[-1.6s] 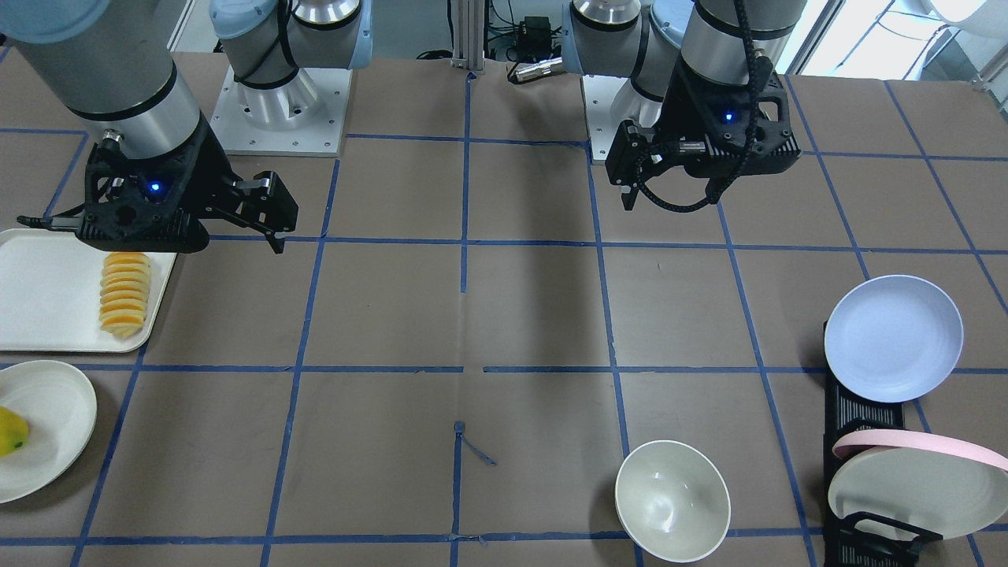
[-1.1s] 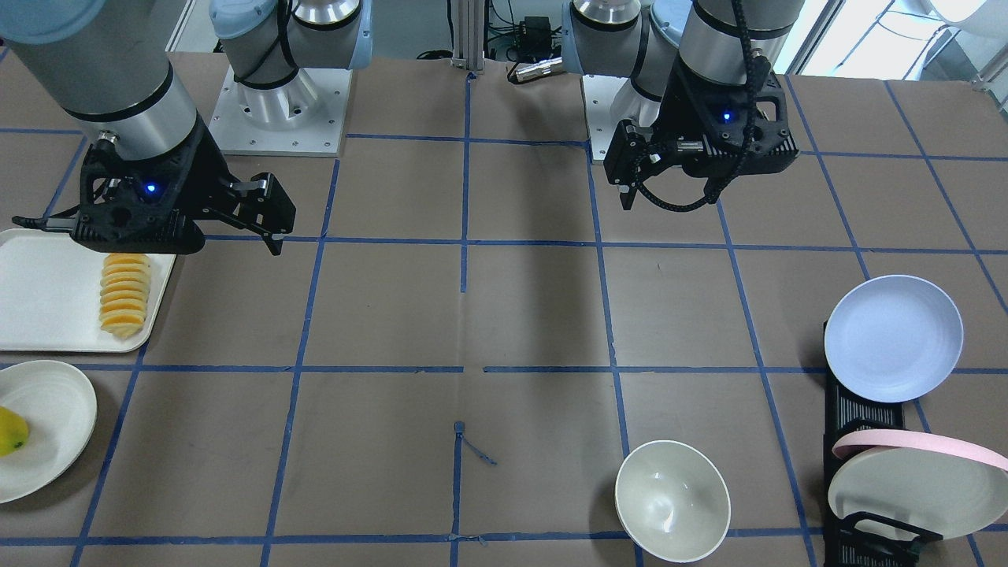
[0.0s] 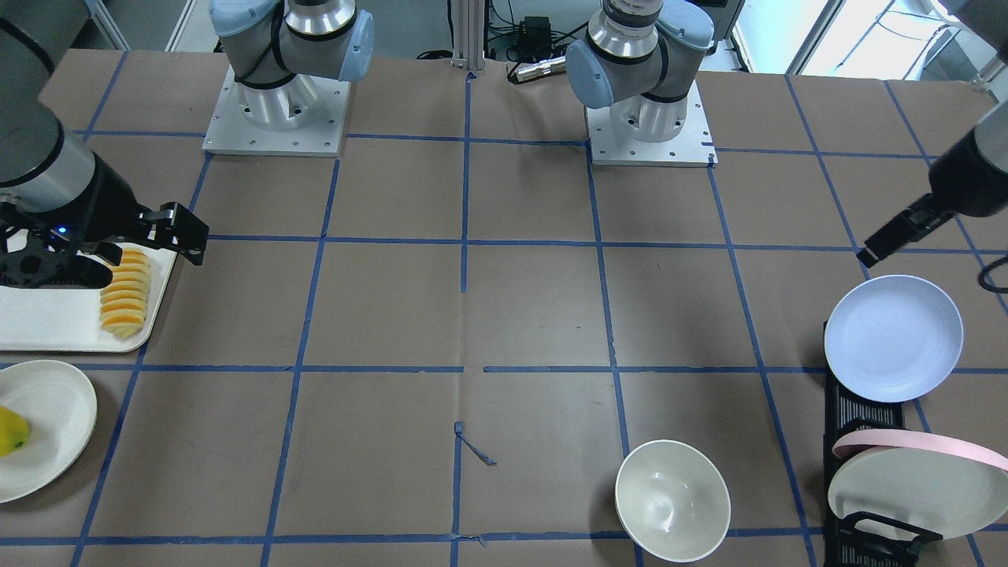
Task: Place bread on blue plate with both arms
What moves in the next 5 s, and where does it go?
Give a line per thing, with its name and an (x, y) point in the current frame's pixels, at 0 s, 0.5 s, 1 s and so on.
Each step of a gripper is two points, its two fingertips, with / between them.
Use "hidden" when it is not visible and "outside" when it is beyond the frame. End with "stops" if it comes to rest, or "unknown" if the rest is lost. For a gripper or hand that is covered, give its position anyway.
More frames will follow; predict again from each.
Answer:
ridged yellow bread: (126, 293) (126, 293) (126, 293) (126, 293) (126, 293) (114, 295) (89, 297) (53, 293) (37, 289) (42, 286) (70, 284)
blue plate: (893, 337) (892, 343) (892, 349) (890, 357) (886, 372) (885, 376) (885, 376) (887, 374) (880, 361) (826, 354) (686, 367)
robot's left gripper: (909, 232)/(859, 261) (964, 277)/(933, 311) (953, 295)/(935, 319) (940, 304)/(940, 304) (937, 298)/(937, 298) (932, 328)/(932, 328) (931, 331)/(923, 342) (927, 339)/(922, 346) (925, 332)/(925, 332) (869, 303)/(869, 303) (725, 327)/(725, 327)
robot's right gripper: (202, 259)/(127, 259) (146, 268)/(79, 276) (145, 271)/(81, 283) (147, 271)/(87, 290) (151, 283)/(92, 302) (141, 292)/(108, 302) (101, 301)/(91, 303) (54, 296)/(44, 298) (37, 293)/(29, 294) (59, 278)/(50, 279) (100, 273)/(90, 273)

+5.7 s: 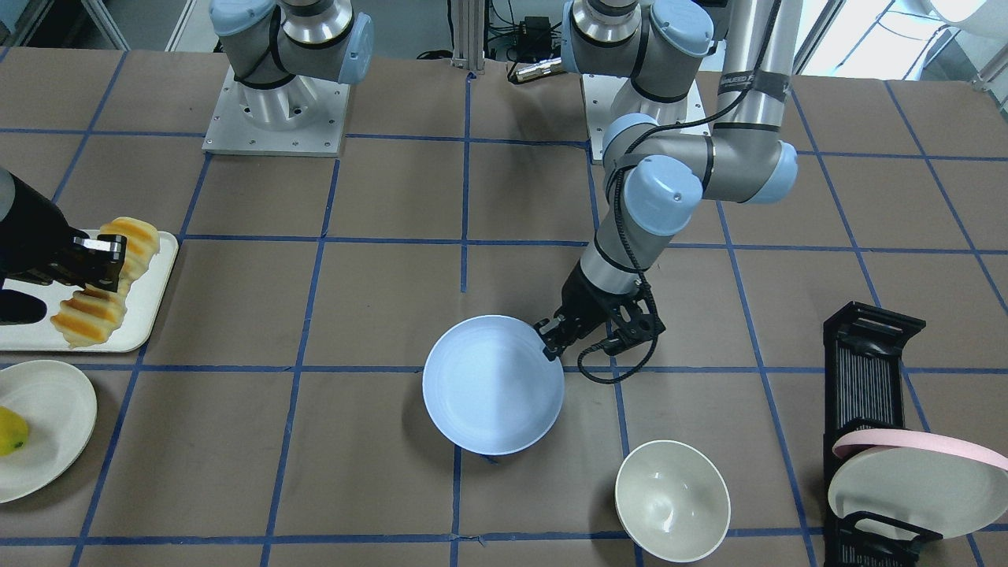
ridged yellow bread: (107, 282) (151, 286) (195, 290) (240, 295) (326, 316) (413, 336) (451, 350) stops
blue plate: (493, 384) (483, 381) (473, 378) (463, 375) stops
robot's left gripper: (550, 356)/(550, 356) (517, 346)/(514, 347) (574, 342)/(530, 354) (664, 248)/(594, 259) (681, 198)/(608, 209) (689, 195)/(616, 206) (690, 199)/(617, 210) (694, 217)/(617, 218) (693, 231)/(615, 228) stops
robot's right gripper: (115, 286)/(106, 287) (120, 287)/(111, 288) (133, 287)/(124, 288) (239, 297)/(231, 298) (377, 323)/(370, 323) (445, 340)/(439, 340) (458, 351)/(444, 350) (476, 359)/(418, 356) (388, 348)/(316, 351) (297, 239)/(214, 246) (301, 161)/(218, 168)

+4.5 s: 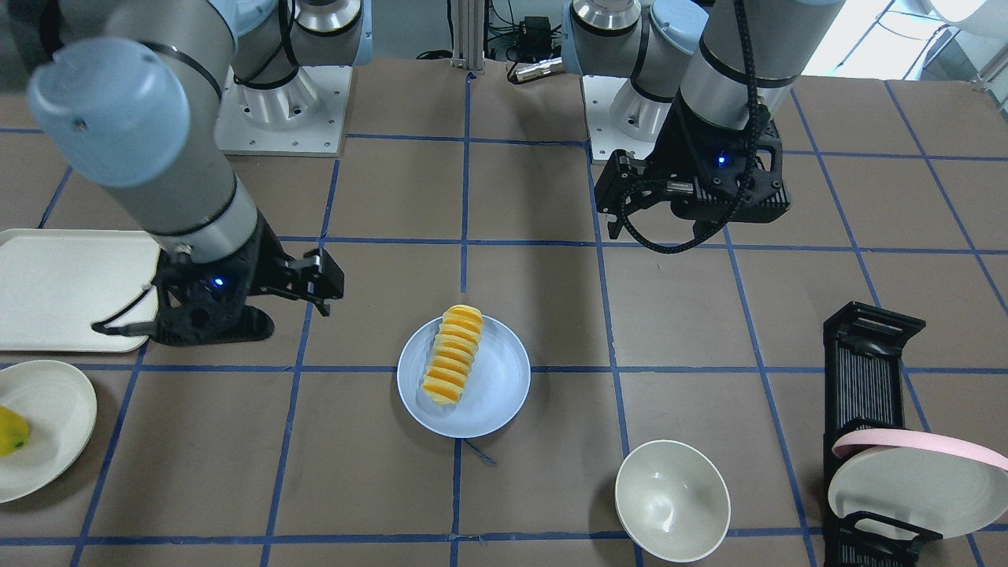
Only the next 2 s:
robot's left gripper: (691, 237)/(614, 234) (693, 237)/(615, 234) (697, 237)/(619, 235) (712, 239)/(634, 238) (713, 237)/(636, 236)
robot's right gripper: (299, 249)/(216, 256) (301, 160)/(218, 167) (299, 181)/(213, 189) (300, 190)/(214, 199) (300, 192)/(215, 200)

